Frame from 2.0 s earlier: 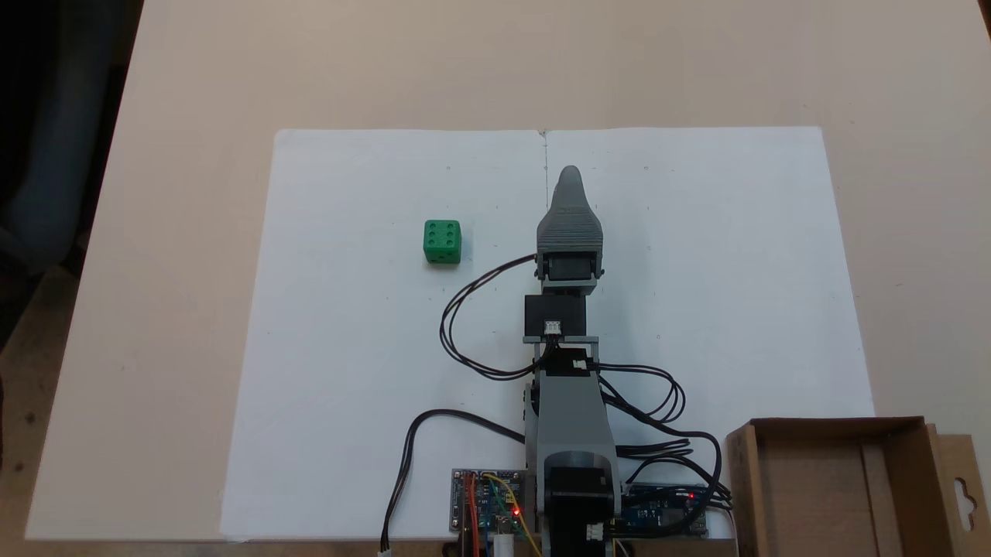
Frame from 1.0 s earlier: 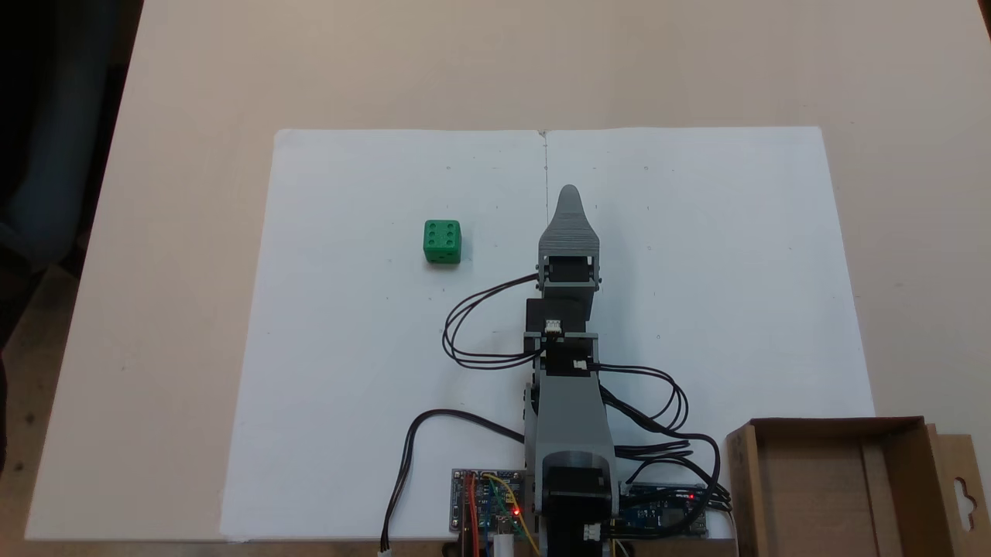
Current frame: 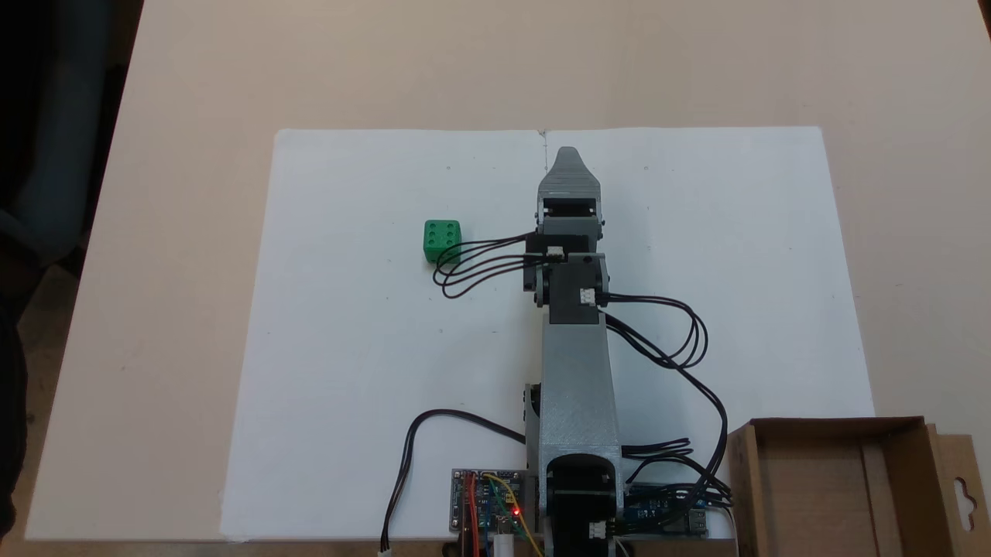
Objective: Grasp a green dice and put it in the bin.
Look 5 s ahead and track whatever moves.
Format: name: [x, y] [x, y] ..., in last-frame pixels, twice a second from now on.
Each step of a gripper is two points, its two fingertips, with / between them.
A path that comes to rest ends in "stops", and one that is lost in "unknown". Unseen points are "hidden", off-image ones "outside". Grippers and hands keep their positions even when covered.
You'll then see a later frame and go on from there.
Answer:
gripper: [568, 102]/[562, 148] [521, 101]/[534, 159] [446, 130]/[483, 176] [419, 145]/[462, 182] [407, 158]/[452, 190] [379, 176]/[427, 198] [374, 173]/[420, 196] [362, 183]/[409, 203] [364, 191]/[410, 210] stops

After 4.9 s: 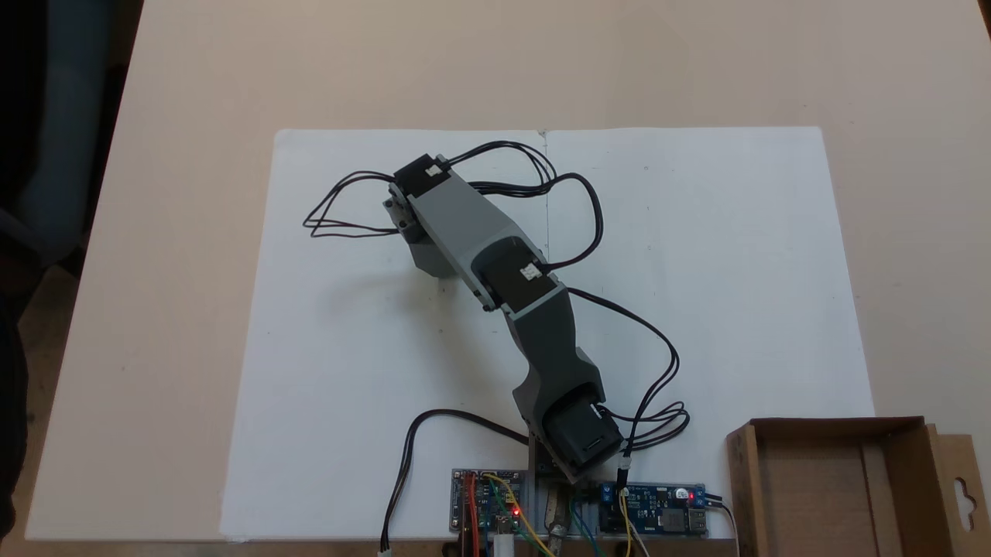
gripper: [369, 196]/[410, 212] [373, 193]/[413, 210] [397, 195]/[421, 206] [557, 89]/[572, 113] [848, 167]/[827, 194] outside/[966, 381] outside/[952, 489] outside/[941, 492] outside [839, 15]/[802, 80] outside/[608, 48]

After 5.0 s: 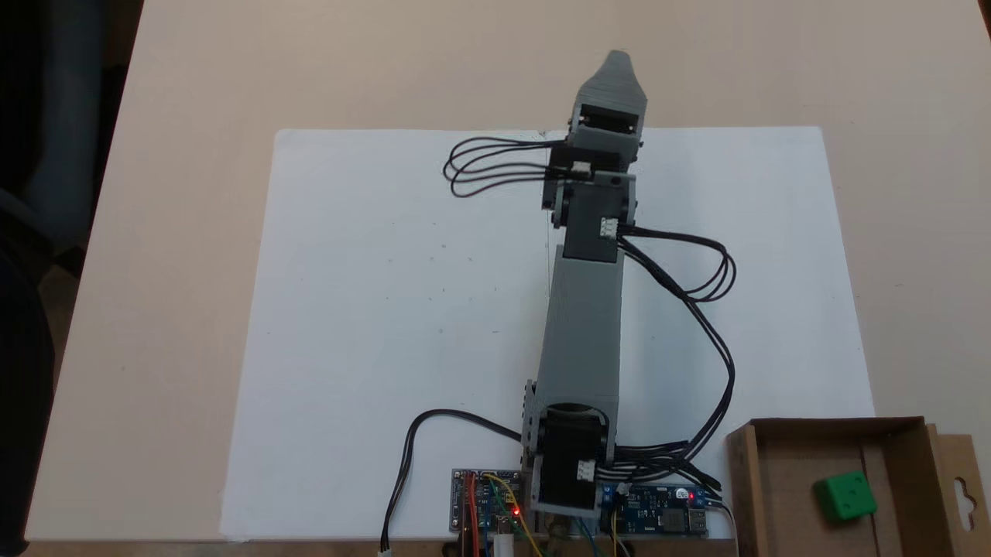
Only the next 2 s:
gripper: outside/[608, 48] [592, 83]/[587, 126] [576, 164]/[573, 198] [578, 178]/[574, 200] [568, 180]/[564, 188]

